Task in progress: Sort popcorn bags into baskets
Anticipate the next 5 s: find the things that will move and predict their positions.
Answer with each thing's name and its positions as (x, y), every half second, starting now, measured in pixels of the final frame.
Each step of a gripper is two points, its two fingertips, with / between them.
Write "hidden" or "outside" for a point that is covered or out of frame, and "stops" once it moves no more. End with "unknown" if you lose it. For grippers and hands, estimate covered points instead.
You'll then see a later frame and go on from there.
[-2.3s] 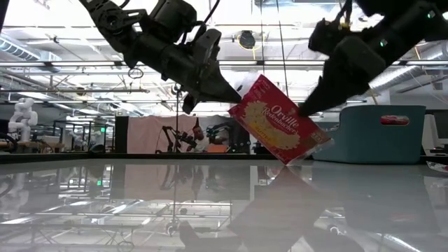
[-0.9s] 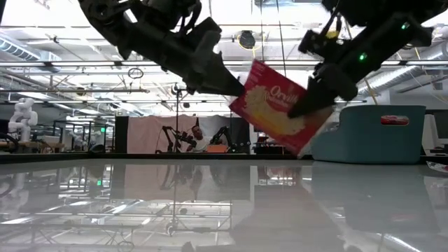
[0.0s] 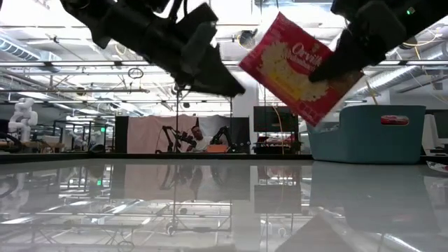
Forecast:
red popcorn bag: (301, 69) (302, 60) (313, 57) (316, 59) (317, 38) (317, 20) (316, 13) (319, 14) (342, 46) (367, 68) (381, 84)
robot's left gripper: (235, 95)/(243, 93) (259, 100)/(271, 93) (269, 86)/(280, 73) (276, 54)/(286, 35) (281, 44)/(282, 40) (283, 27)/(283, 24) (283, 29)/(283, 26) (246, 64)/(251, 52) (237, 62)/(239, 53) (244, 52)/(245, 43) (247, 39)/(249, 28)
robot's right gripper: (309, 82)/(309, 82) (304, 68)/(305, 69) (314, 62)/(315, 63) (320, 65)/(320, 67) (318, 45)/(318, 50) (344, 26)/(338, 44) (347, 23)/(347, 24) (347, 12)/(347, 12) (365, 42)/(365, 43) (396, 65)/(396, 65) (402, 75)/(403, 76)

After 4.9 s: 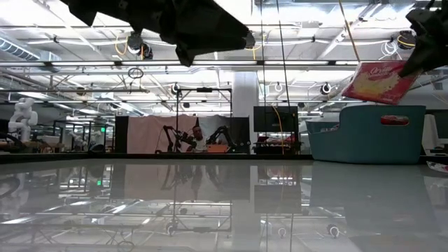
red popcorn bag: (382, 83) (380, 87) (379, 92) (377, 99) (355, 110) (308, 141) (286, 158) stops
robot's left gripper: (245, 46)/(246, 36) (254, 18)/(256, 7) (258, 26)/(259, 16) (258, 28)/(259, 18) (257, 31)/(258, 21) (251, 49)/(251, 41) (235, 82)/(240, 80) (250, 129)/(255, 131) (265, 142)/(272, 144) (259, 147)/(263, 148) (259, 146)/(259, 146)
robot's right gripper: (403, 73)/(404, 73) (395, 65)/(395, 66) (397, 79)/(398, 79) (395, 80)/(398, 82) (391, 66)/(394, 68) (331, 43)/(332, 45) (297, 93)/(299, 93) (302, 99)/(303, 97) (309, 84)/(311, 83) (321, 58)/(322, 57) (321, 54)/(322, 54)

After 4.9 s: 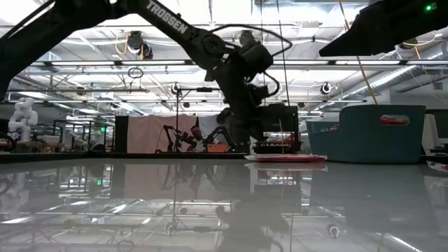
red popcorn bag: (286, 158) (286, 158) (283, 158) (268, 159) (251, 160) (251, 160) (251, 160) (254, 159) (258, 154) (258, 144) (259, 137)
robot's left gripper: (262, 139)/(262, 139) (261, 146)/(262, 146) (253, 160)/(253, 160) (221, 173)/(221, 173) (163, 132)/(163, 132) (199, 142)/(201, 143) (208, 147)/(212, 148) (210, 161)/(213, 161) (220, 163)/(220, 163) (223, 118)/(223, 118) (222, 105)/(222, 105)
robot's right gripper: (321, 55)/(323, 54) (320, 55)/(322, 54) (320, 55)/(322, 54) (320, 55)/(322, 54) (320, 56)/(321, 56) (321, 58)/(321, 58) (321, 66)/(321, 66) (320, 66)/(320, 66) (318, 62)/(319, 62) (298, 79)/(299, 80) (292, 110)/(294, 116)

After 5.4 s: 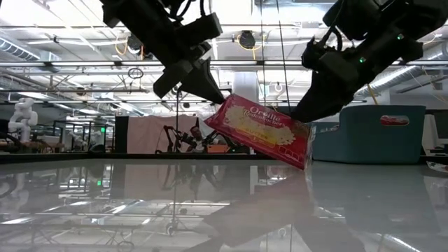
red popcorn bag: (260, 131) (255, 129) (264, 116) (294, 78) (347, 74) (368, 84) (377, 96) (378, 103) (382, 115) (384, 126) hidden
robot's left gripper: (222, 102)/(222, 102) (221, 101)/(221, 101) (188, 114)/(191, 118) (180, 127)/(186, 130) (193, 121)/(200, 121) (198, 116)/(205, 115) (207, 106)/(214, 103) (212, 99)/(219, 96) (215, 96)/(222, 92) stops
robot's right gripper: (289, 120)/(292, 125) (285, 123)/(285, 125) (288, 101)/(288, 102) (310, 63)/(310, 63) (364, 56)/(365, 55) (377, 66)/(377, 66) (385, 83)/(386, 83) (384, 90)/(389, 90) (382, 90)/(394, 89) (383, 89)/(396, 85) (352, 86)/(363, 85)

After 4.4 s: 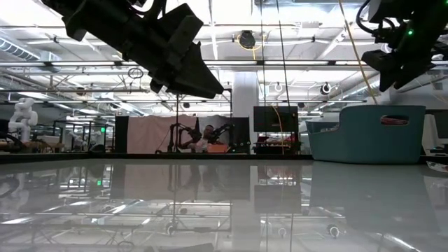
red popcorn bag: (441, 167) (441, 167) (441, 167) (441, 167) (439, 171) (424, 175) (402, 170) (401, 170) (398, 169) (393, 166) (389, 163)
robot's left gripper: (215, 96)/(222, 92) (215, 96)/(223, 92) (217, 93)/(223, 89) (216, 91)/(222, 86) (215, 82)/(219, 74) (212, 78)/(215, 69) (231, 86)/(236, 79) (299, 135)/(310, 134) (293, 154)/(308, 156) (295, 173)/(304, 175) (317, 174)/(318, 174)
robot's right gripper: (383, 89)/(396, 86) (362, 87)/(373, 85) (312, 67)/(316, 74) (408, 91)/(399, 99) outside (394, 171)/(392, 174) (332, 113)/(332, 120) outside outside (439, 185)/(433, 185) (430, 172)/(425, 173)

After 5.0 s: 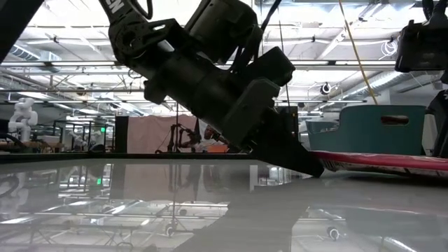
red popcorn bag: (389, 164) (389, 154) (387, 133) (388, 121) (392, 120) (357, 101) (342, 77) (350, 79) (358, 84) (342, 45) (302, 4)
robot's left gripper: (317, 173)/(318, 174) (314, 163)/(314, 163) (318, 105)/(318, 105) (317, 80)/(317, 80) (320, 73)/(320, 73) (275, 90)/(280, 93) (230, 82)/(234, 81) (274, 87)/(285, 77) (314, 78)/(335, 62) (330, 31)/(332, 28) outside
robot's right gripper: (432, 173)/(427, 174) (409, 150)/(406, 153) (416, 92)/(410, 108) (394, 121)/(381, 131) (395, 87)/(378, 107) (356, 77)/(355, 79) (348, 43)/(348, 44) (352, 46)/(351, 47) (353, 47)/(352, 48) (352, 29)/(350, 32) (363, 3)/(351, 26)

